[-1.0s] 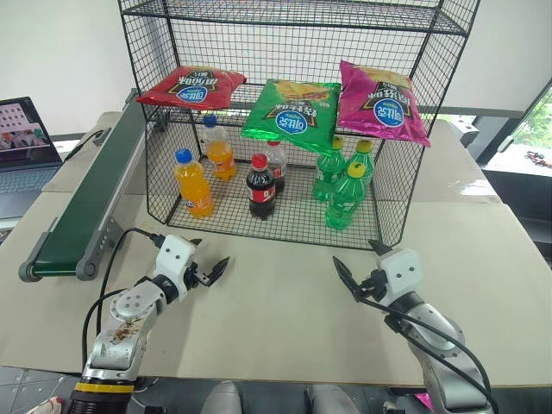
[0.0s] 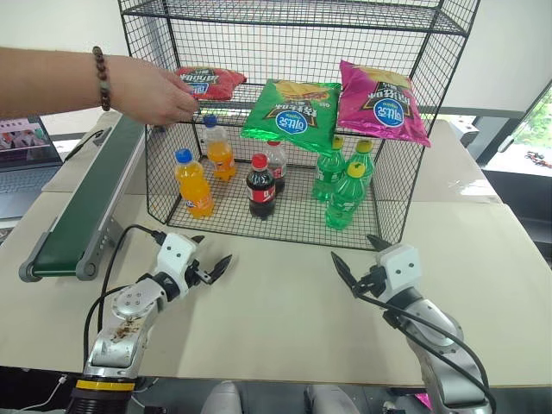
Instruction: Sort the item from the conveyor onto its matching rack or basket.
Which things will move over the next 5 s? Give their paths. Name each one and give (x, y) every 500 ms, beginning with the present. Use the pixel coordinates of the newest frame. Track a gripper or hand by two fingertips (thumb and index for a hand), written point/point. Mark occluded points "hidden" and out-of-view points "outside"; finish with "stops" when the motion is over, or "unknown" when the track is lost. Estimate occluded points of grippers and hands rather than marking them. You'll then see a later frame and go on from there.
red chip bag: (193, 88) (47, 47) (134, 97) (114, 111) (102, 131) (91, 154) (69, 185) (49, 227) (50, 238) (115, 155) (191, 83)
left gripper: (204, 236)/(232, 254) (204, 235)/(232, 254) (206, 235)/(234, 254) (182, 235)/(212, 248) (100, 228)/(112, 230) (2, 246)/(19, 277) (2, 237)/(22, 268) (0, 240)/(14, 261) (16, 248)/(21, 258) (107, 142)/(111, 152) (165, 67)/(171, 73)
right gripper: (331, 252)/(367, 235) (329, 250)/(366, 233) (329, 250)/(365, 234) (323, 247)/(356, 225) (279, 245)/(297, 203) (249, 254)/(254, 201) (242, 259)/(243, 198) (241, 254)/(243, 193) (241, 246)/(245, 186) (263, 177)/(290, 127) (281, 141)/(324, 99)
human hand: (191, 90)/(198, 103) (37, 47)/(26, 57) (120, 97)/(131, 110) (85, 111)/(83, 126) outside outside outside outside outside outside outside

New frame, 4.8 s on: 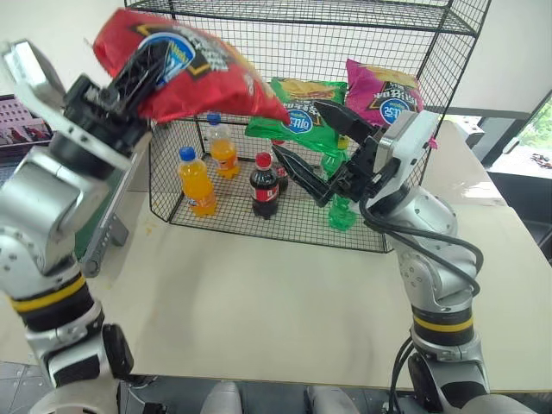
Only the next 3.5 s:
red chip bag: (185, 70) (200, 102) (205, 57) (207, 70) (208, 83) (210, 96) (207, 95) (204, 94)
left gripper: (166, 41)/(169, 52) (164, 107)/(174, 105) (184, 26)/(192, 36) (185, 47)/(194, 57) (187, 67)/(195, 77) (190, 89)/(198, 97) (185, 149)/(206, 155) (181, 209)/(215, 213)
right gripper: (273, 145)/(313, 102) (292, 136)/(342, 96) (289, 134)/(339, 91) (288, 133)/(338, 92) (287, 132)/(336, 93) (287, 131)/(336, 93) (299, 172)/(343, 144) (311, 213)/(350, 194)

